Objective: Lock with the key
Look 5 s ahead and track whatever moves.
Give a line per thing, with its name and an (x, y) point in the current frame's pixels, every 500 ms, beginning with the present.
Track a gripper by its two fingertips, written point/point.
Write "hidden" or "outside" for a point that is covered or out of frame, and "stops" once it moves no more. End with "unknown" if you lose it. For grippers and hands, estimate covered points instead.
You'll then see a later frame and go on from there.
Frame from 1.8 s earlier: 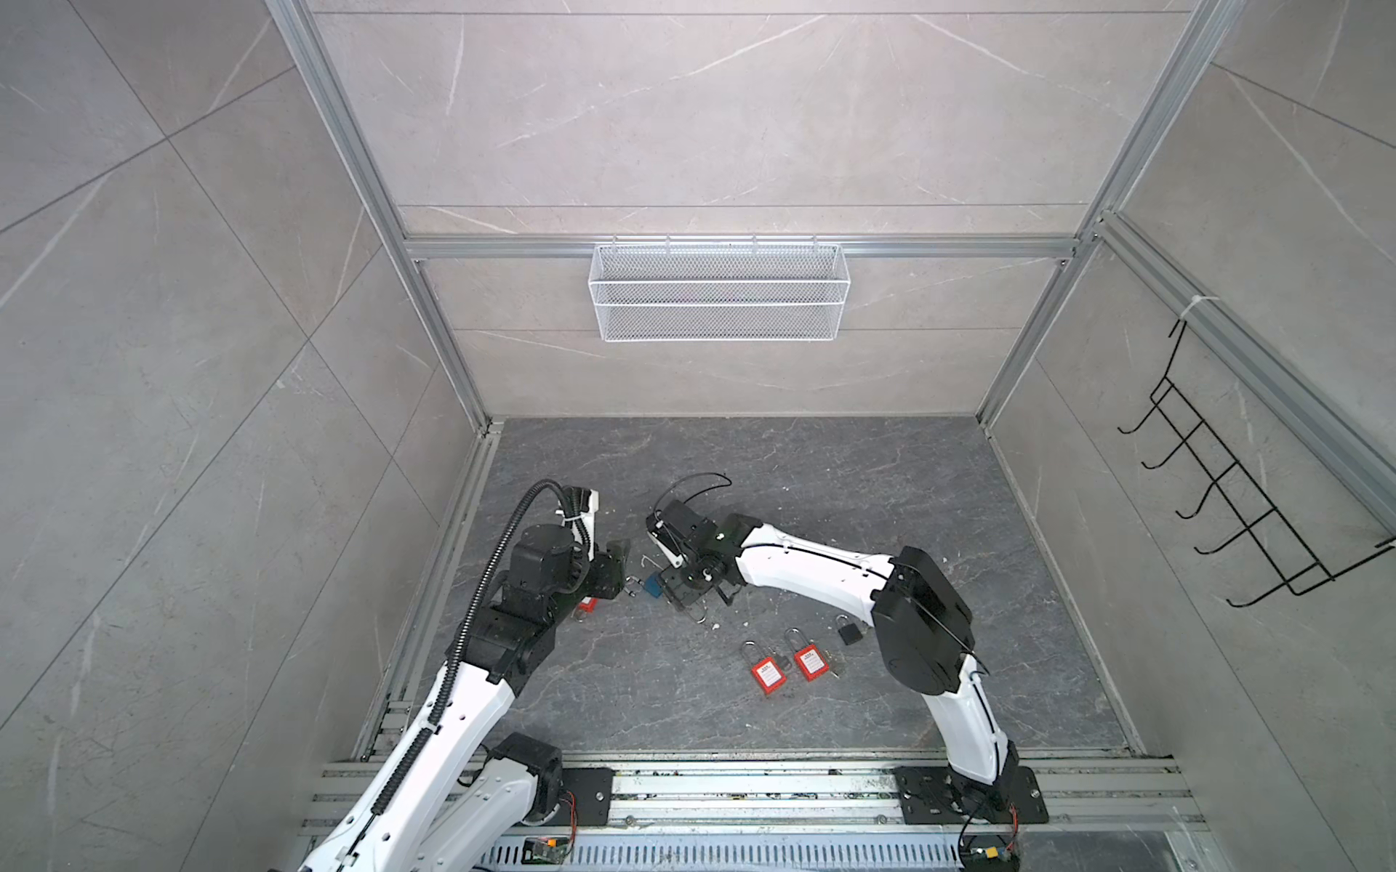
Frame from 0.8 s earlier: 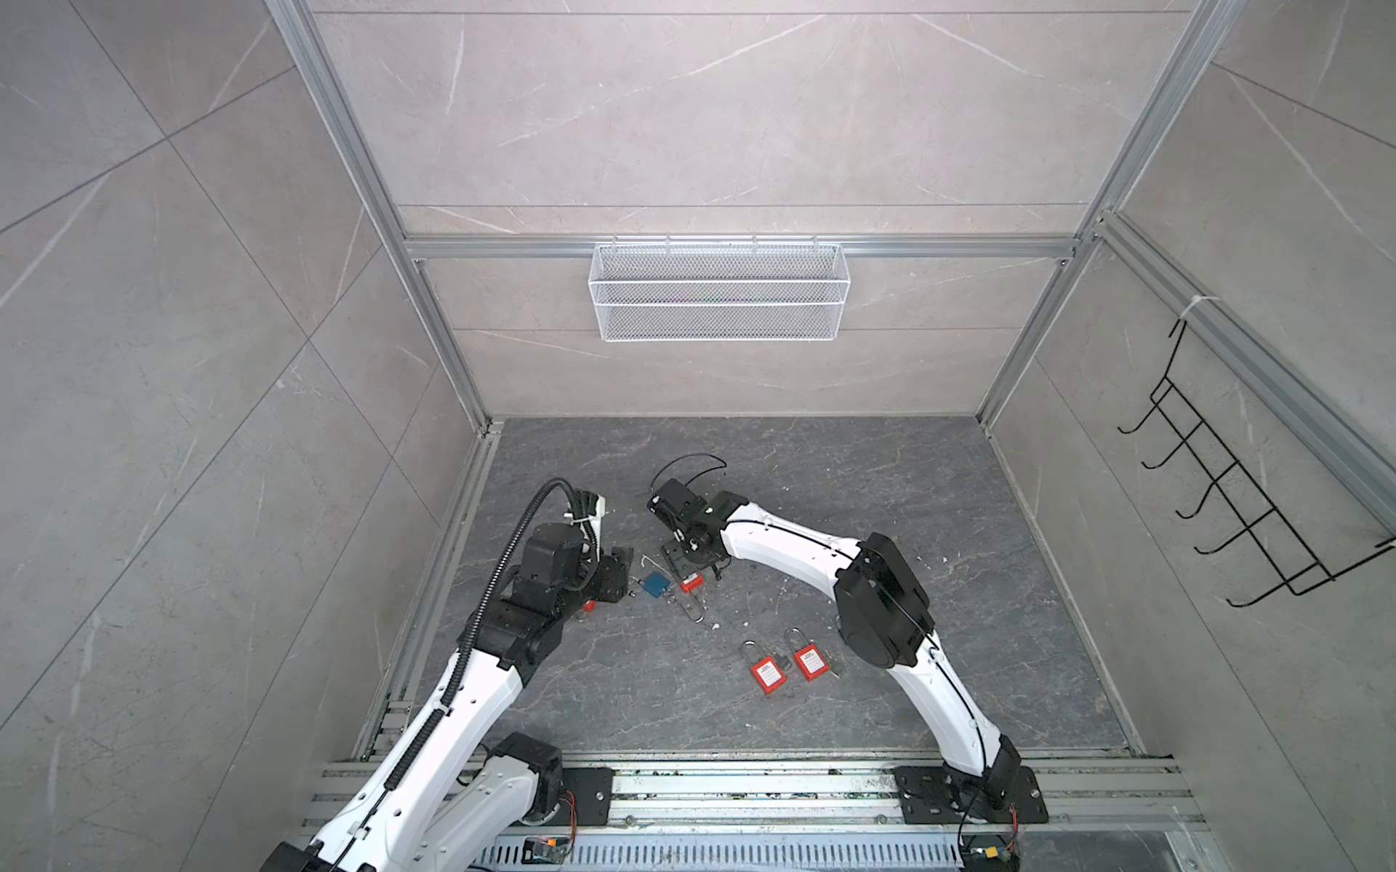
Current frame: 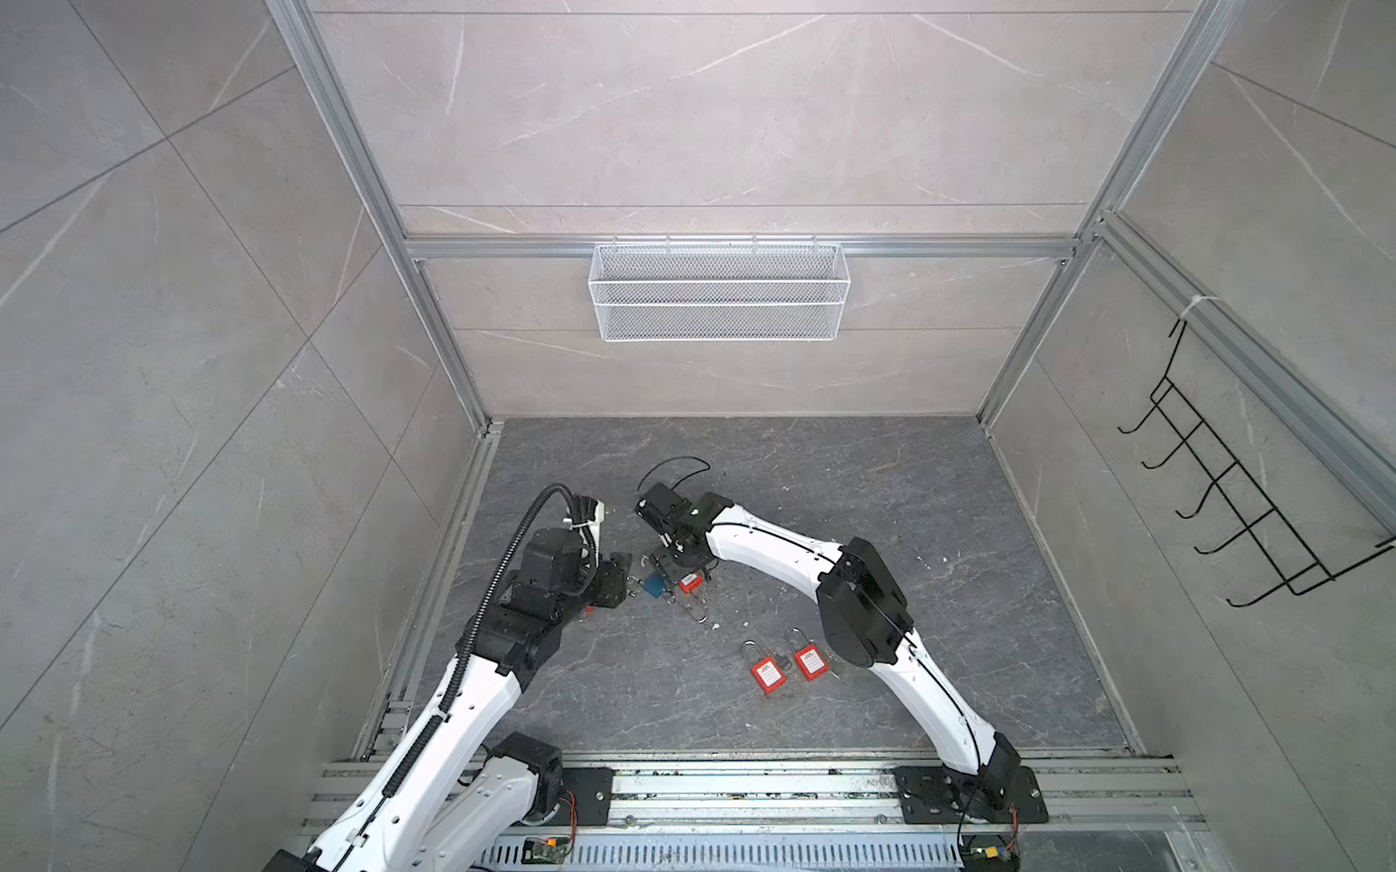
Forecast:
red padlock: (691, 580) (704, 586) (717, 593) (721, 597) (720, 599) (720, 599) hidden (737, 586) (755, 597) (764, 606) (768, 610)
robot's left gripper: (594, 555)/(628, 557) (593, 558)/(627, 560) (594, 560)/(628, 562) (597, 562)/(631, 564) (599, 562)/(632, 565) (600, 563)/(634, 565) (602, 563)/(635, 566) (627, 559)/(656, 569) (685, 580)/(695, 607) (723, 596)/(727, 624) (729, 595)/(733, 620)
robot's right gripper: (668, 572)/(698, 551) (709, 560)/(742, 546) (739, 576)/(772, 561) (736, 589)/(763, 564) (710, 597)/(731, 572) (715, 612)/(733, 590) (720, 612)/(731, 596) (740, 607)/(744, 586) (778, 621)/(776, 599) (785, 626)/(783, 602) (787, 631)/(784, 606)

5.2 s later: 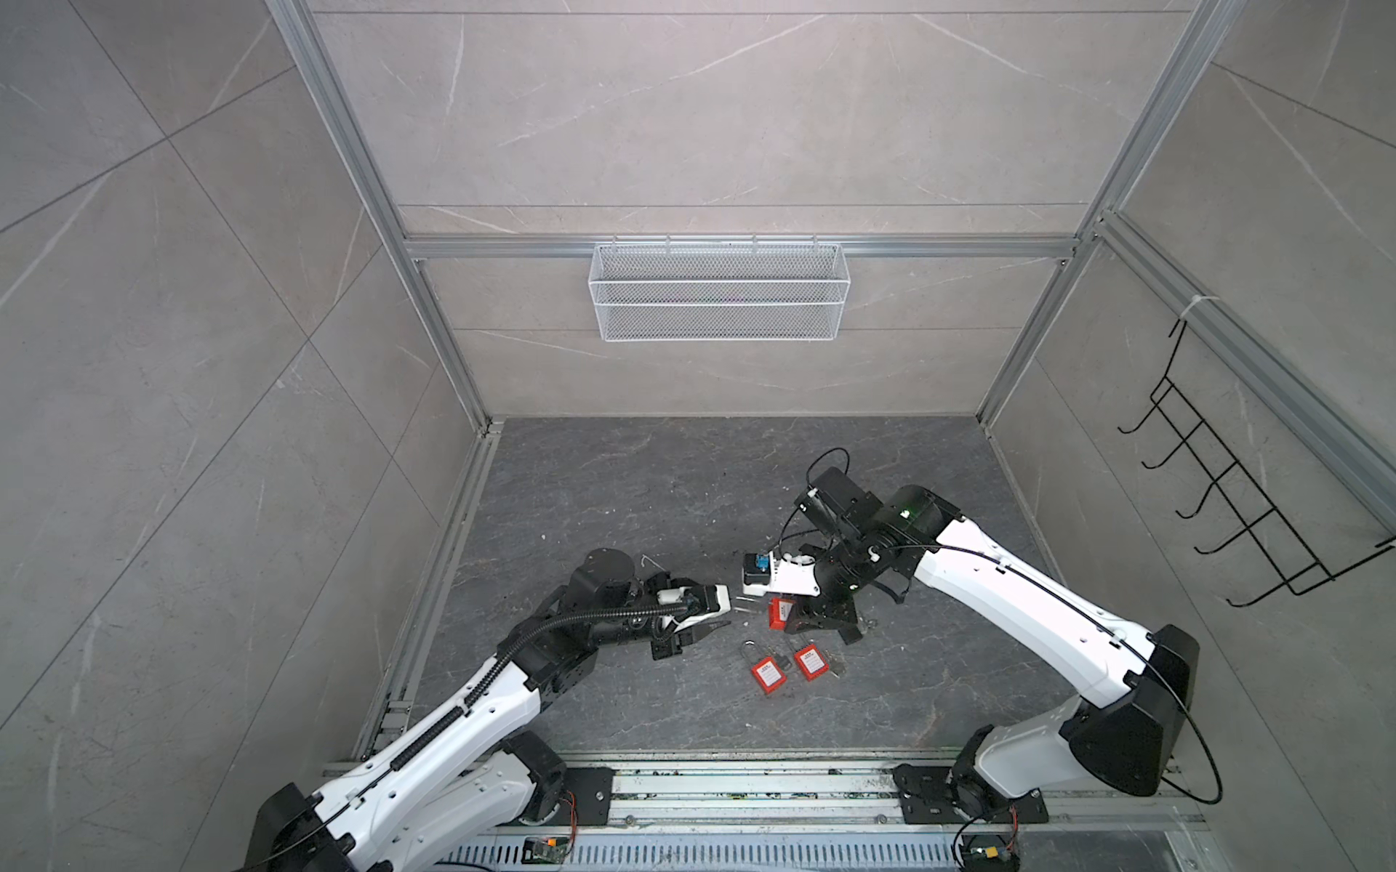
robot's left gripper: (723, 595)/(727, 621) (726, 601)/(730, 625) (734, 611)/(735, 619) (737, 613)/(738, 624) (738, 617)/(738, 619) (745, 624)/(746, 626) (750, 628)/(750, 630) (751, 632)/(751, 633) (757, 636)/(758, 638) stops
robot's right gripper: (790, 630)/(787, 605) (789, 636)/(785, 611) (791, 638)/(787, 613) (790, 637)/(786, 611) (790, 641)/(785, 614) (794, 638)/(789, 594) (800, 643)/(796, 615) (800, 641)/(797, 628) (797, 645)/(795, 631) (797, 648)/(796, 634) (797, 651)/(793, 616)

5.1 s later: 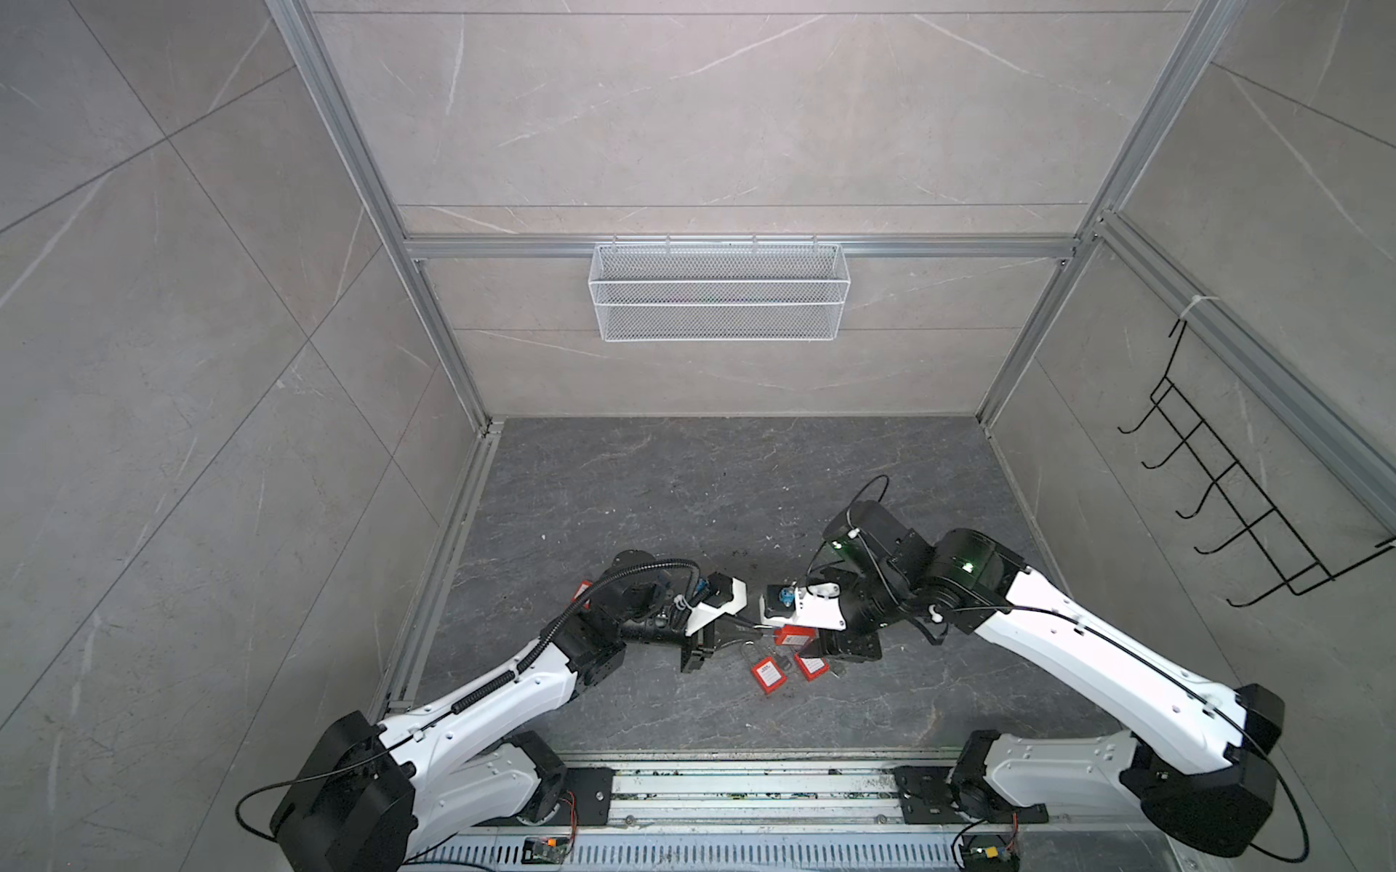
red padlock: (783, 632) (783, 634) (784, 634) (785, 634) (785, 636) (779, 642) (761, 635) (726, 650) (698, 670) (695, 676) (707, 678)
robot's left gripper: (761, 632)/(761, 634) (758, 636)/(758, 638) (760, 634)/(760, 636) (761, 635)/(761, 636) (760, 637)/(760, 638) (758, 642)/(758, 644) (742, 638)/(742, 640) (705, 638)/(705, 640) (683, 661)/(683, 662) (686, 663)/(686, 663) (700, 658)/(700, 660)
robot's right gripper: (803, 654)/(798, 616) (829, 659)/(826, 624) (814, 645)/(814, 613) (836, 657)/(834, 627) (825, 647)/(824, 642) (828, 654)/(828, 653) (853, 647)/(853, 646) (834, 599)/(835, 598) (839, 611)/(840, 611) (820, 615)/(822, 615) (803, 627)/(804, 627)

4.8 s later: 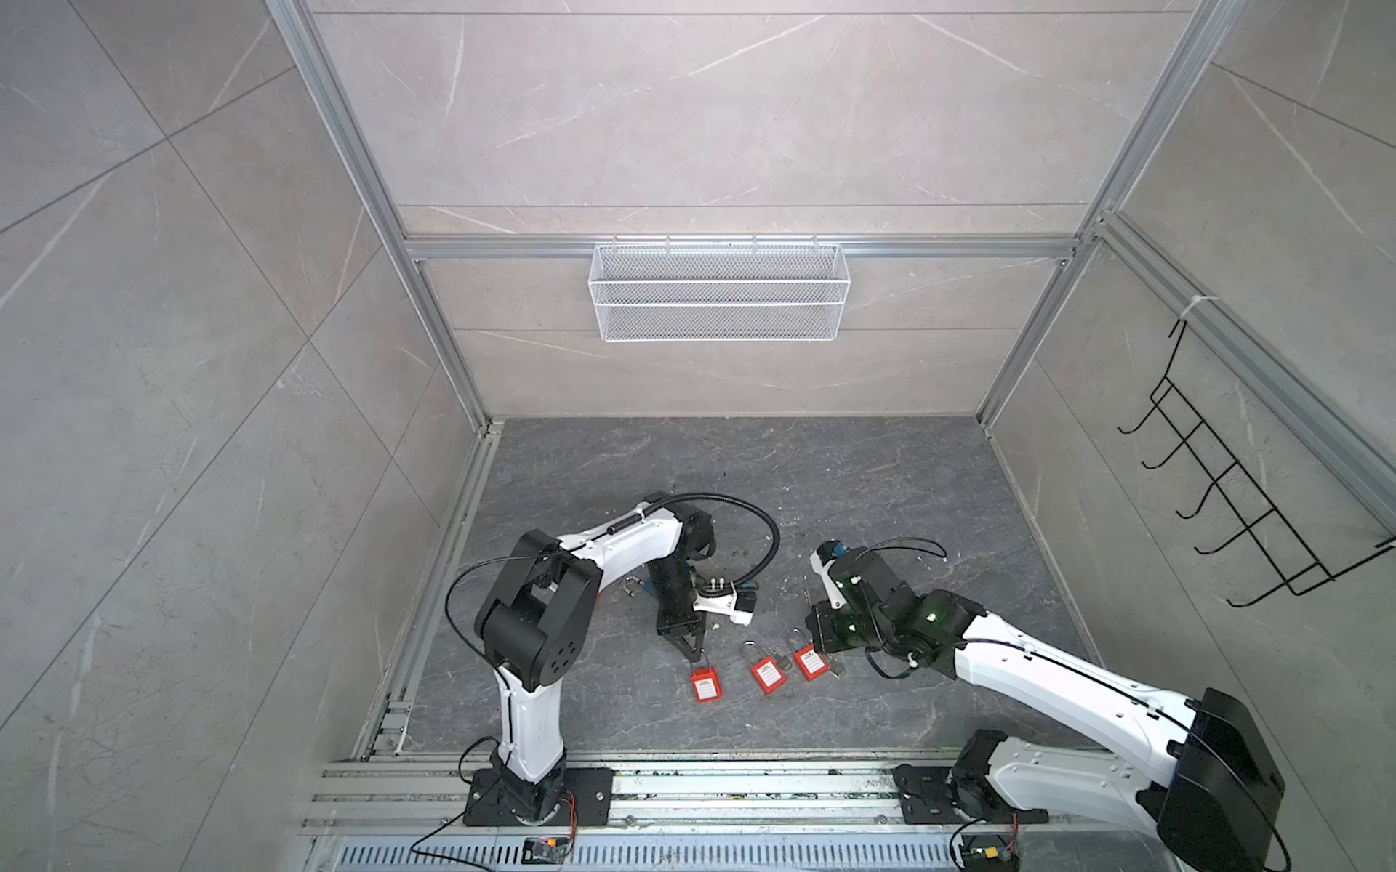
robot's left gripper: (694, 659)/(694, 660) (705, 652)/(705, 659) (697, 613)/(701, 627) (649, 551)/(662, 561) (615, 536)/(637, 541) (609, 531)/(632, 534) (596, 531)/(627, 534) (559, 530)/(598, 525) stops
robot's right gripper: (808, 622)/(809, 622) (796, 638)/(797, 638) (777, 665)/(778, 665) (734, 678)/(736, 678) (730, 680)/(731, 680) (729, 684)/(735, 683) (717, 657)/(742, 650) (658, 600)/(692, 579) (637, 588)/(662, 562) (650, 598)/(670, 575) (655, 594)/(668, 576)

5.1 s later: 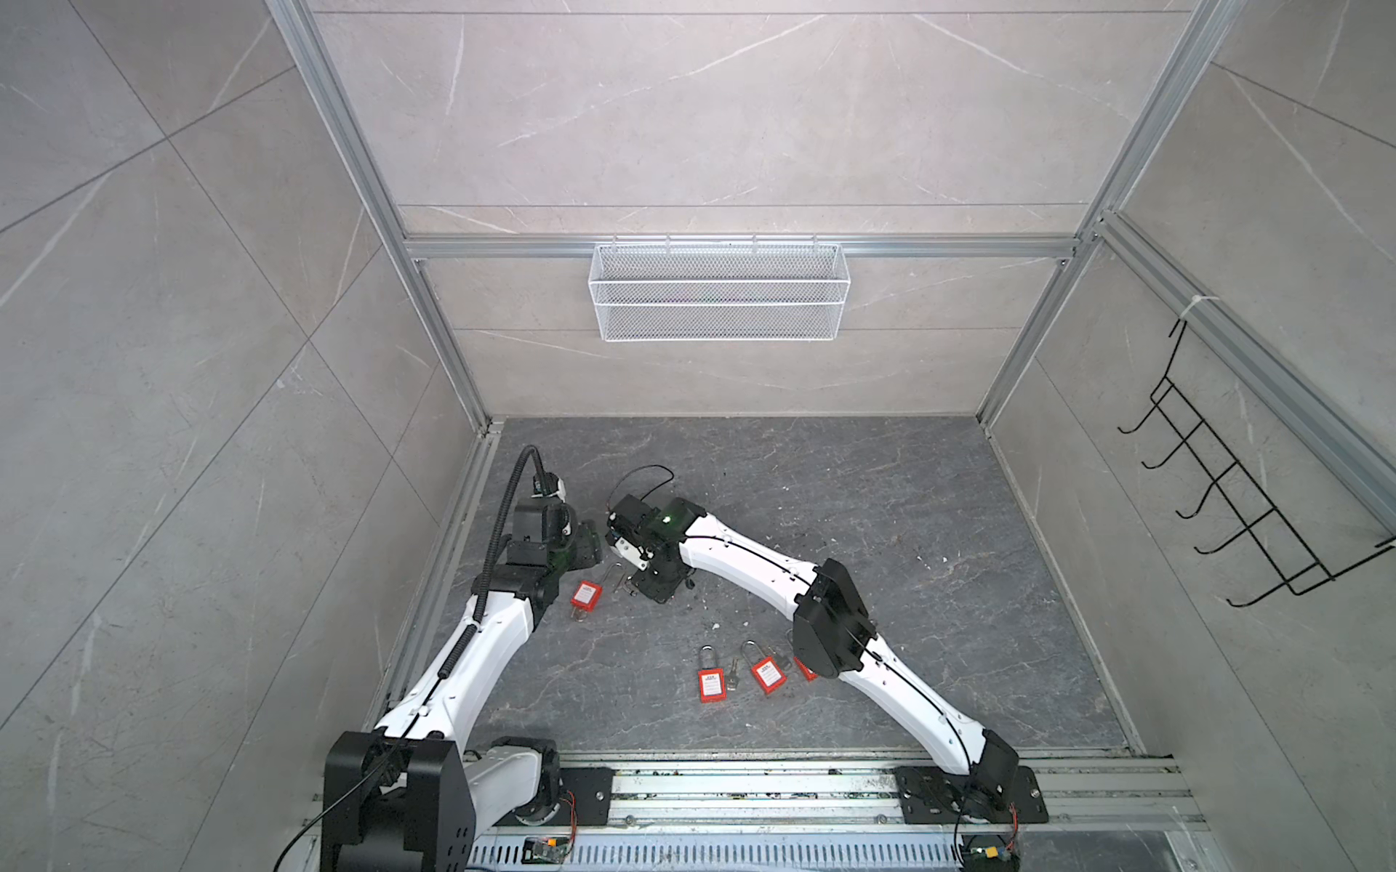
blue padlock: hidden hidden (713, 560) (726, 571) (724, 582) (722, 586) (730, 598) (735, 607) (740, 618) stops
robot's left gripper: (553, 538)/(592, 531) (560, 534)/(598, 529) (602, 533)/(634, 536) (685, 573)/(700, 591) (697, 584)/(705, 596) (705, 591)/(706, 593) (710, 596)/(710, 598) (716, 602)/(717, 605) (724, 611)/(724, 614) stops
robot's right gripper: (655, 593)/(667, 577) (672, 591)/(683, 575) (724, 571)/(734, 552) (738, 581)/(745, 560) (733, 595)/(738, 573) (734, 595)/(738, 572) (737, 608)/(740, 565) (744, 621)/(744, 589) (752, 626)/(751, 619) stops

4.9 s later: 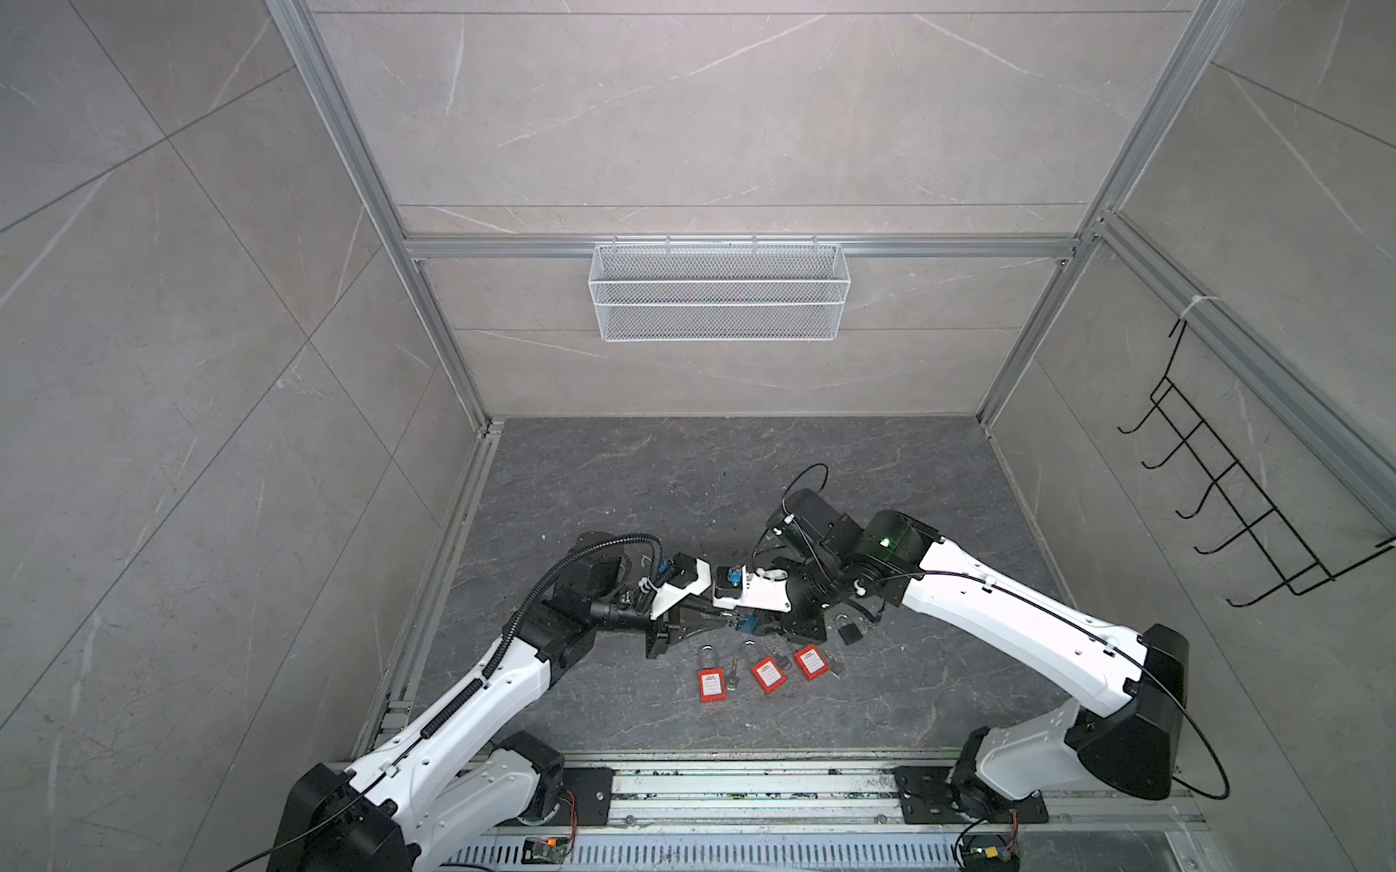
blue padlock: (742, 619) (746, 615) (756, 609) (760, 611) (761, 619) (763, 621) (761, 617) (765, 607) (766, 594) (770, 575) (772, 563)
robot's left gripper: (723, 611)/(724, 622) (728, 611)/(728, 614) (732, 604)/(733, 607) (735, 606)/(735, 609) (744, 615)/(745, 618) (747, 618)/(747, 621) (751, 618)/(751, 620) (757, 608)/(758, 611) (757, 595)/(758, 598) (760, 576)/(761, 579) (768, 565)/(769, 567)
robot's right gripper: (756, 631)/(756, 623) (759, 636)/(758, 605) (776, 627)/(777, 599) (764, 621)/(764, 611) (771, 635)/(770, 626) (773, 634)/(772, 625) (770, 632)/(770, 622) (773, 622)/(774, 613) (771, 606)/(771, 596) (773, 585)/(772, 576) (779, 575)/(779, 566)

